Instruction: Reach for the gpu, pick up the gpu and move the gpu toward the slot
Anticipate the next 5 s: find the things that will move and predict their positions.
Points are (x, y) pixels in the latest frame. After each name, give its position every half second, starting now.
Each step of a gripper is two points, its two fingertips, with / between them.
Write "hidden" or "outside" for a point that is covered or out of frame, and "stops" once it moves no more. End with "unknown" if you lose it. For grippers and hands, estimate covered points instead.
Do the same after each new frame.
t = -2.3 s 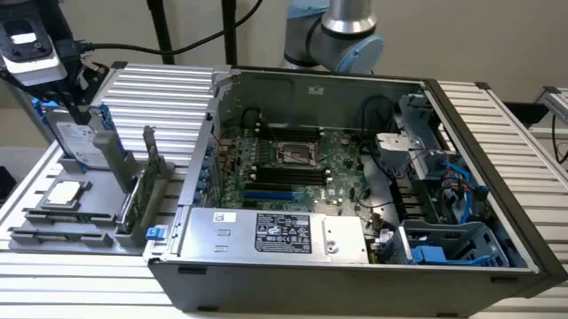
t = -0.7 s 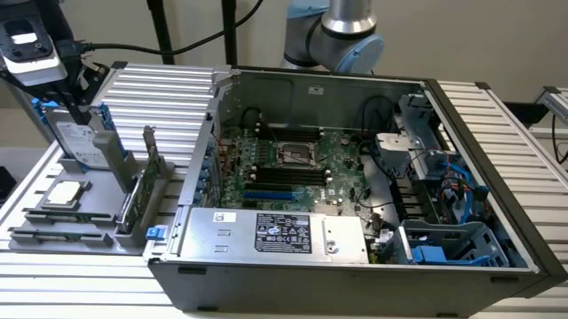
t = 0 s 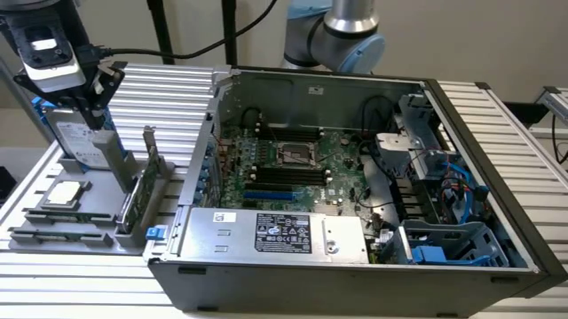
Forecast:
black two-finger gripper: (94, 128)/(100, 128) (101, 134)/(108, 133) (108, 140)/(114, 139) (112, 145)/(118, 144) (114, 148)/(120, 147) (115, 150)/(122, 149) (115, 150)/(122, 149) (113, 149)/(125, 149) (108, 149)/(130, 150) (104, 150)/(135, 152) (106, 155)/(136, 157)

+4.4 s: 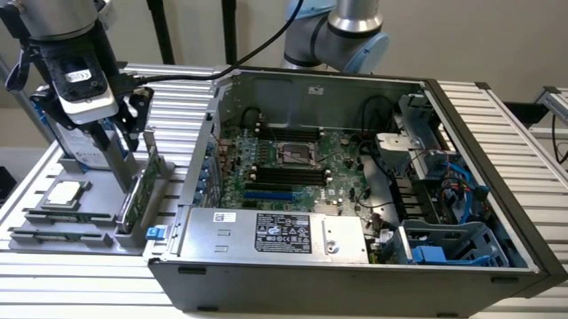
black two-finger gripper: (104, 149)/(135, 151) (106, 154)/(136, 156) (108, 159)/(138, 160) (111, 163)/(140, 165) (113, 167)/(141, 169) (115, 172)/(143, 172) (116, 175)/(144, 176) (118, 179)/(146, 179) (119, 181)/(147, 182) (120, 184)/(148, 185) (122, 186)/(148, 187)

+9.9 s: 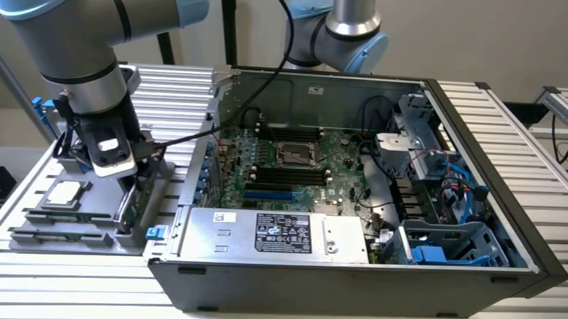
green graphics card: (138, 187) (134, 183) (131, 178) (128, 174) (125, 169) (124, 160) (122, 150) (121, 140) (130, 130) (141, 120) (152, 110)
black two-finger gripper: (128, 189)/(141, 189) (125, 183)/(138, 183) (122, 177)/(135, 177) (119, 171)/(132, 171) (116, 165)/(130, 166) (114, 154)/(128, 155) (112, 143)/(127, 144) (110, 132)/(126, 133) (119, 119)/(136, 121) (131, 106)/(148, 108) (142, 94)/(160, 95)

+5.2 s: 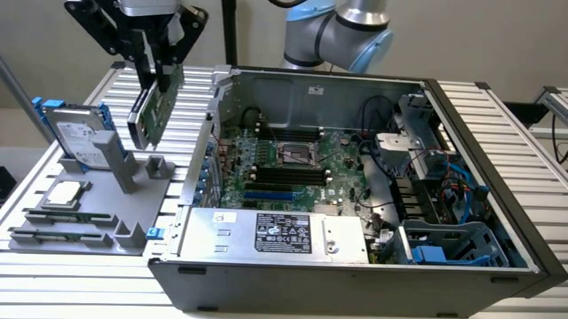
green graphics card: (156, 105) (170, 105) (186, 105) (203, 106) (222, 107) (243, 108) (263, 110) (281, 111) (294, 112) (305, 113) (310, 114)
black two-finger gripper: (146, 89)/(165, 90) (162, 87)/(180, 89) (179, 87)/(197, 89) (198, 88)/(216, 90) (219, 88)/(237, 91) (240, 91)/(257, 93) (259, 93)/(275, 96) (277, 96)/(293, 99) (289, 98)/(305, 101) (300, 100)/(316, 103) (304, 101)/(319, 104)

